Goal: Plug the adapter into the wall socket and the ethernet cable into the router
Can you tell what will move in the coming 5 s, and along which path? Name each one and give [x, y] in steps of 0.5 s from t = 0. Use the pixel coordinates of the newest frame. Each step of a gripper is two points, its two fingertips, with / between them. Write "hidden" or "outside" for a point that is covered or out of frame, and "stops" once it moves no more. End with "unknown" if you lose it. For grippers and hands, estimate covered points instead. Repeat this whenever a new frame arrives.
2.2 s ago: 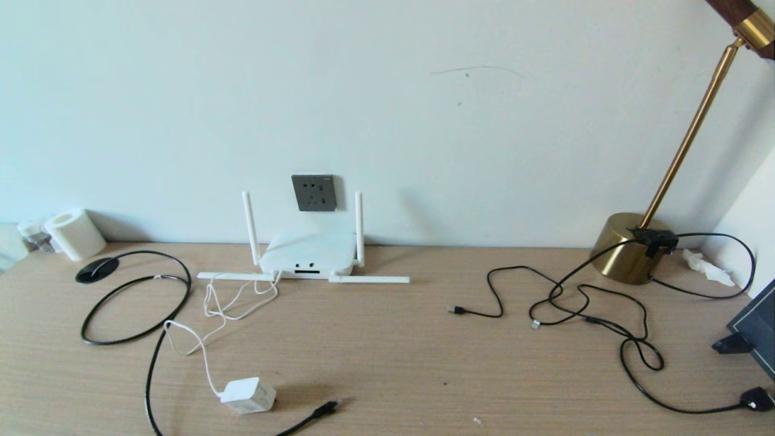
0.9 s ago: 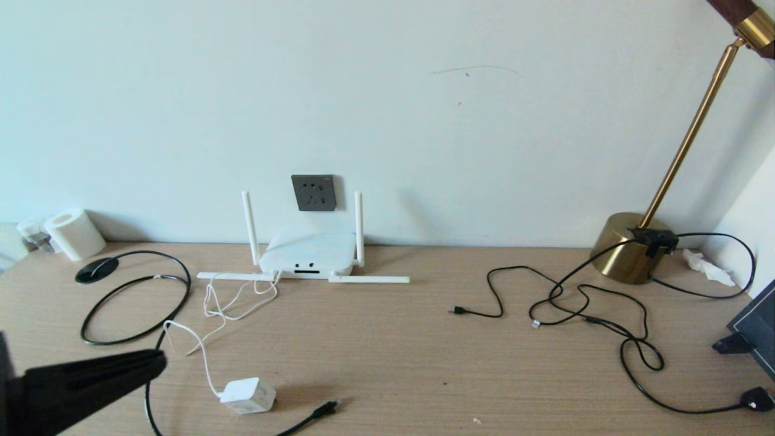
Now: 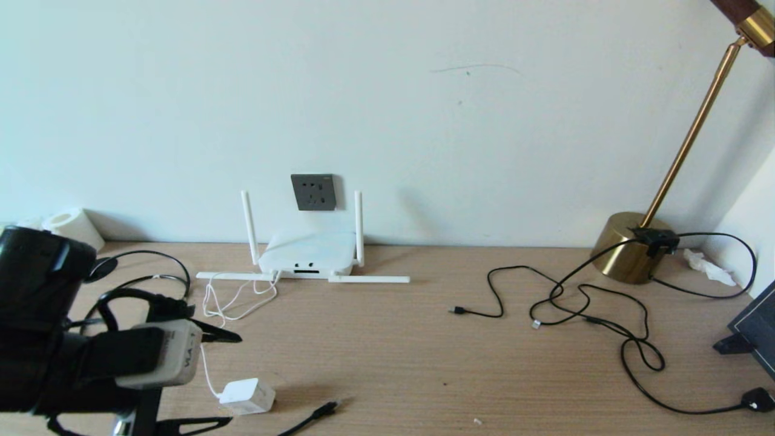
white power adapter: [248, 395] [248, 395] [248, 395] [248, 395] [248, 395] [248, 395] [248, 395] [248, 395] [248, 395] [252, 389] [237, 362]
robot's left gripper: [235, 333]/[229, 407] [238, 334]/[229, 415] [252, 339]/[230, 417] [261, 331]/[238, 400] [268, 340]/[244, 408] [266, 351]/[241, 421] [267, 355]/[243, 426] [269, 354]/[247, 424] [269, 357]/[250, 417] [266, 379]/[260, 398] [263, 342]/[262, 362]

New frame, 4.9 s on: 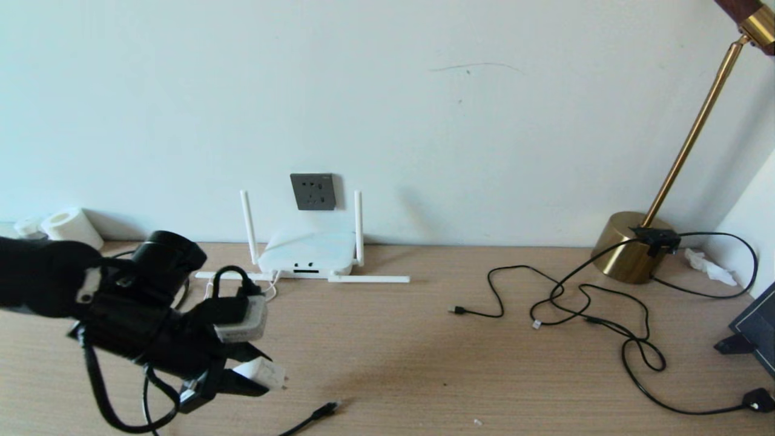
white power adapter: [259, 375] [175, 323] [164, 294] [233, 258] [268, 219] [280, 202] [286, 202] [292, 201] [296, 202] stops
robot's left gripper: [269, 361]/[266, 382] [184, 296]/[191, 312] [161, 272]/[171, 270] [240, 244]/[254, 242] [265, 196]/[281, 196] [287, 199]/[302, 199] [292, 198]/[306, 199] [296, 200]/[309, 200] stops

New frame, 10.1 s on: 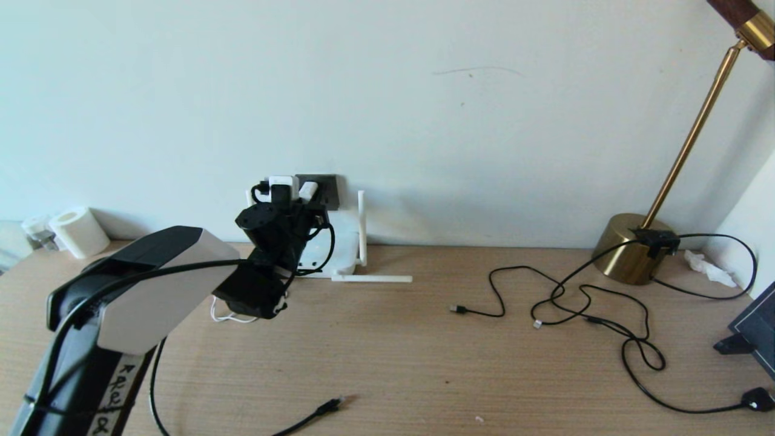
robot's left gripper: [309, 184]/[322, 185] [314, 185]/[328, 186] [315, 185]/[328, 186] [315, 185]/[328, 186] [315, 184]/[328, 185] [311, 183]/[334, 185] [303, 182]/[339, 185] [294, 185]/[337, 187] [283, 188]/[331, 192] [236, 168]/[299, 179] [187, 282]/[236, 358]

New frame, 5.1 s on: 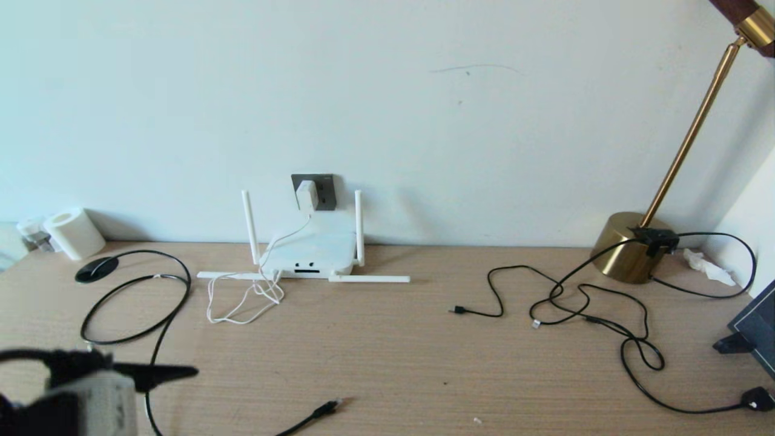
black ethernet cable: [166, 332] [166, 332] [166, 332] [166, 332] [166, 332] [167, 332] [169, 333] [173, 332] [179, 326] [185, 320] [200, 304]
robot's left gripper: [192, 356]/outside [247, 384]/outside [292, 374]/outside [310, 384]/outside [307, 386]/outside [311, 385]/outside [314, 400]/outside [316, 419]/[317, 422] [315, 391]/[316, 394] [322, 360]/[323, 364] [354, 292]/[355, 296]

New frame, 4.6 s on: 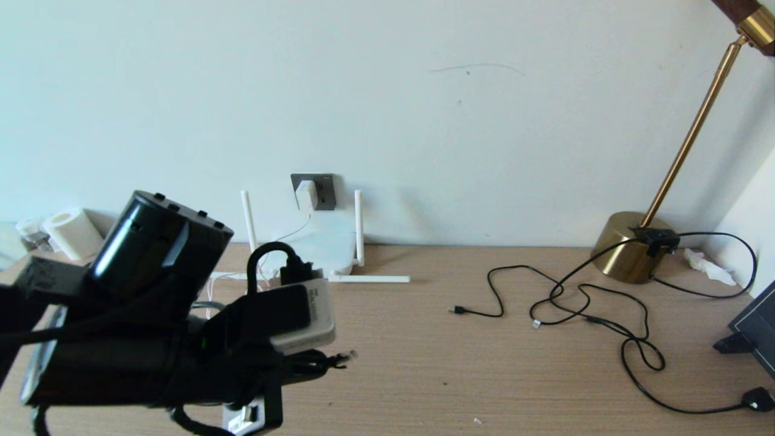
black ethernet cable: [186, 319] [202, 301] [216, 283] [233, 278] [242, 282] [251, 278] [272, 272] hidden hidden hidden hidden
robot's left gripper: [324, 354]/[324, 358] [362, 279]/[363, 283] [398, 232]/[399, 236] [443, 226]/[444, 230] [454, 255]/[455, 260] [465, 240]/[466, 244] [515, 231]/[517, 236] [530, 241]/[531, 245] [542, 236]/[543, 241] stops
robot's right gripper: outside outside outside outside outside [732, 305]/[712, 283] [631, 266]/[628, 251] [579, 258]/[579, 241] [566, 256]/[567, 239] [566, 260]/[567, 242] [568, 251]/[568, 247]

